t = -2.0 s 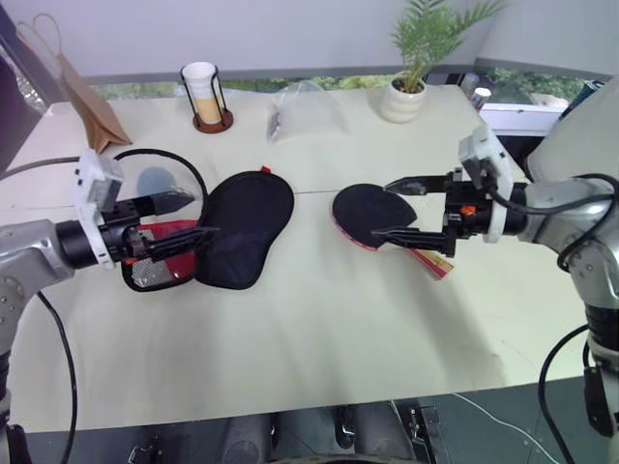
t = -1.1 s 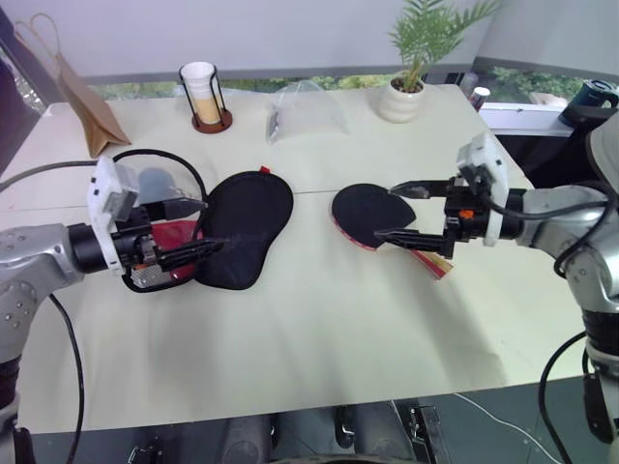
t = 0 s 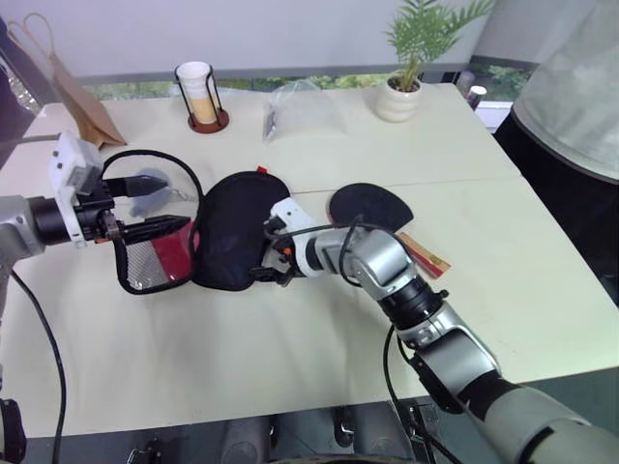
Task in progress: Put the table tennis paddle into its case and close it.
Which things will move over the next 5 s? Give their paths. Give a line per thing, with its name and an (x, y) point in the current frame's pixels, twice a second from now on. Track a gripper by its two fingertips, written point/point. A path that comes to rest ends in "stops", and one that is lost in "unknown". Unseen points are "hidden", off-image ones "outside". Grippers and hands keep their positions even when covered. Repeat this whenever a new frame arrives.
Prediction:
table tennis paddle: (382, 223) (370, 221) (376, 222) (382, 223) (382, 223) (382, 223) (382, 223) (382, 223) (381, 224) (381, 216) (361, 208)
black and red paddle case: (197, 222) (188, 225) (218, 248) (249, 271) (259, 281) stops
blue plush zipper charm: (150, 191) (139, 196) (169, 207) (198, 218) (206, 222) stops
left gripper: (169, 183)/(192, 219) (171, 188)/(194, 226) (177, 189)/(201, 226) (184, 189)/(208, 226) (191, 189)/(214, 226) (207, 194)/(228, 230) (219, 192)/(238, 229) (219, 194)/(238, 231) (219, 195)/(238, 232) (224, 195)/(243, 232) (236, 195)/(252, 232)
right gripper: (263, 246)/(248, 272) (241, 263)/(234, 270) (286, 267)/(281, 273) (332, 272)/(328, 276) (357, 265)/(351, 276) (409, 214)/(393, 245) (426, 238)/(408, 262) (423, 237)/(403, 261) (427, 242)/(407, 263) (425, 241)/(411, 253) (407, 236)/(393, 247)

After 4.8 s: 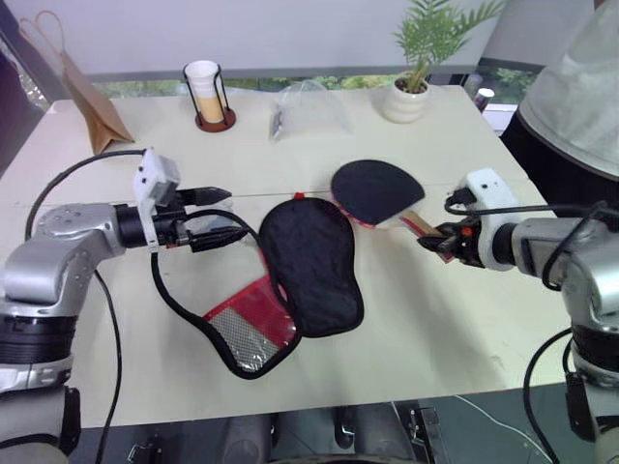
table tennis paddle: (386, 201) (323, 218) (321, 236) (318, 247) (317, 251) (317, 251) (313, 250) (306, 249) stops
black and red paddle case: (259, 282) (259, 282) (259, 282) (259, 282) (259, 282) (259, 282) (259, 280) (252, 273) (248, 268) stops
left gripper: (232, 194)/(249, 231) (243, 196)/(258, 233) (248, 199)/(262, 235) (248, 199)/(262, 235) (245, 196)/(260, 232) (241, 195)/(256, 231) (240, 194)/(255, 231) (240, 195)/(255, 232) (235, 196)/(250, 233) (189, 204)/(203, 243) (118, 228)/(133, 269)
right gripper: (430, 229)/(417, 241) (372, 246)/(358, 257) (367, 264)/(352, 275) (384, 239)/(361, 266) (391, 249)/(383, 294) (380, 277)/(382, 311) (371, 299)/(372, 312) (354, 309)/(354, 313) (353, 302)/(353, 305) (359, 224)/(352, 256) (352, 205)/(341, 252)

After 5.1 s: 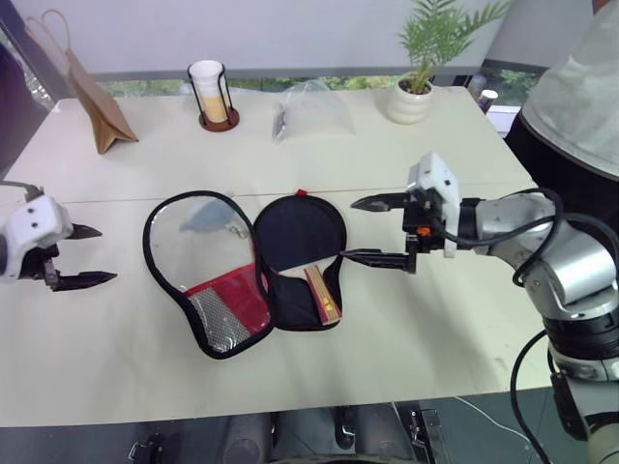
table tennis paddle: (303, 248) (303, 248) (303, 248) (303, 248) (303, 248) (303, 248) (300, 248) (300, 254) (302, 269) (304, 284) (305, 284)
black and red paddle case: (248, 267) (250, 265) (264, 262) (291, 260) (302, 260) (302, 260) (298, 260) (297, 266) (301, 282) (305, 298) (305, 299)
blue plush zipper charm: (210, 215) (210, 215) (210, 215) (210, 215) (210, 215) (210, 215) (207, 215) (208, 217) (214, 222) (221, 226) (221, 227)
left gripper: (103, 234)/(118, 275) (162, 222)/(177, 260) (219, 214)/(233, 250) (282, 221)/(292, 255) (297, 198)/(308, 234) (268, 180)/(285, 217) (248, 180)/(270, 216) (245, 181)/(268, 217) (245, 185)/(267, 223) (246, 189)/(266, 228) (248, 191)/(268, 230)
right gripper: (350, 205)/(339, 253) (357, 207)/(345, 255) (369, 203)/(355, 251) (389, 188)/(368, 235) (379, 234)/(356, 262) (347, 278)/(334, 289) (323, 284)/(315, 291) (315, 292)/(309, 299) (324, 311)/(318, 317) (333, 329)/(327, 335) (351, 313)/(344, 319)

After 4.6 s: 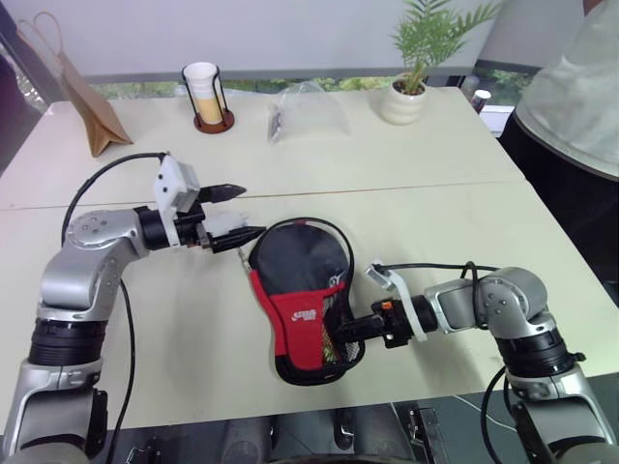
blue plush zipper charm: (221, 226) (221, 227) (221, 228) (217, 229) (217, 229) (217, 229) (219, 228) (231, 214) (270, 187) (303, 188) (333, 195)
left gripper: (247, 189)/(267, 228) (248, 191)/(268, 230) (250, 193)/(270, 232) (225, 192)/(244, 232) (189, 194)/(207, 234) (186, 206)/(199, 245) (213, 211)/(225, 245) (228, 213)/(234, 217) (267, 188)/(271, 190) (301, 188)/(305, 191) (332, 195)/(336, 199)
right gripper: (336, 330)/(331, 336) (354, 309)/(348, 315) (373, 289)/(365, 294) (364, 226)/(347, 259) (276, 244)/(265, 279) (275, 243)/(265, 279) (276, 244)/(266, 279) (285, 246)/(275, 283) (298, 254)/(282, 289) stops

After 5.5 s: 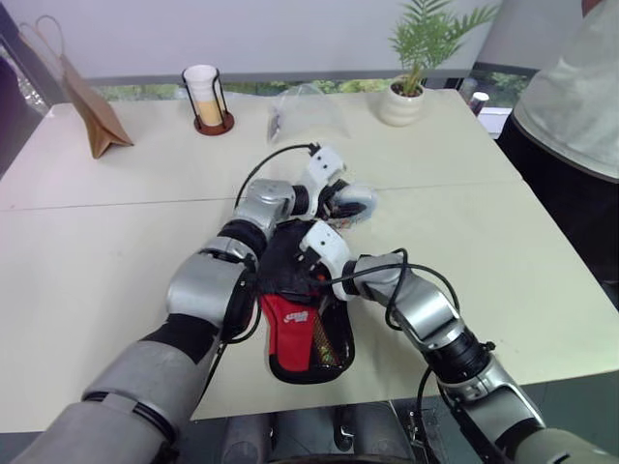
blue plush zipper charm: (354, 203) (354, 204) (354, 206) (354, 207) (354, 207) (352, 208) (363, 218) (377, 231) (387, 248) (385, 272) (385, 294)
left gripper: (352, 185)/(368, 207) (338, 204)/(346, 231) (323, 223)/(324, 255) (315, 246)/(313, 280) (307, 255)/(302, 289) stops
right gripper: (294, 257)/(279, 292) (325, 230)/(306, 266) (356, 203)/(334, 239) (379, 188)/(358, 223) (368, 178)/(352, 213) (361, 191)/(345, 215) (366, 218)/(361, 223) (382, 233)/(378, 238) (394, 253)/(390, 256) (394, 278)/(390, 282) (396, 299)/(392, 305)

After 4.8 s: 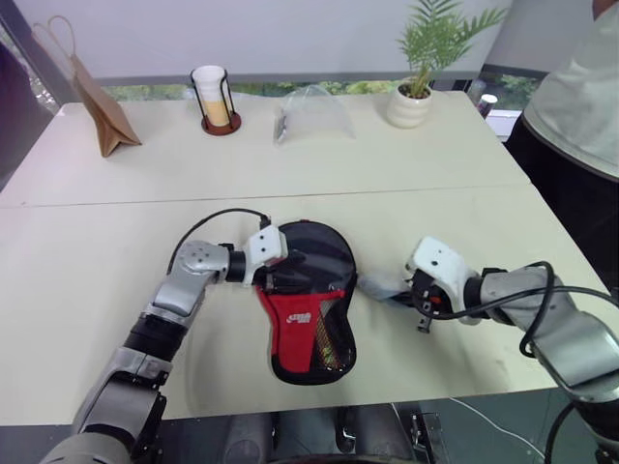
table tennis paddle: (309, 283) (309, 283) (307, 285) (307, 285) (310, 287) (314, 290) (316, 291) (319, 292) (319, 295) stops
black and red paddle case: (309, 301) (309, 301) (307, 302) (306, 303) (309, 305) (312, 308) (314, 309) (317, 311) (317, 314) stops
blue plush zipper charm: (383, 286) (388, 305) (381, 314) (371, 328) (378, 335) (388, 341) (392, 346) (399, 346) (392, 351) (381, 358) (381, 373)
left gripper: (308, 255)/(306, 289) (308, 256)/(306, 290) (307, 257)/(306, 291) (306, 257)/(305, 291) (307, 258)/(307, 292) (308, 259)/(309, 294) (308, 260)/(310, 295) (310, 261)/(313, 295) (310, 262)/(313, 296) stops
right gripper: (394, 294)/(390, 298) (401, 306)/(395, 316) (397, 311)/(391, 326) (388, 320)/(383, 338) (393, 327)/(390, 347) (403, 333)/(399, 354) (406, 336)/(403, 357) (415, 336)/(410, 359) (409, 342)/(403, 365) (397, 350)/(393, 372) (396, 362)/(394, 385)

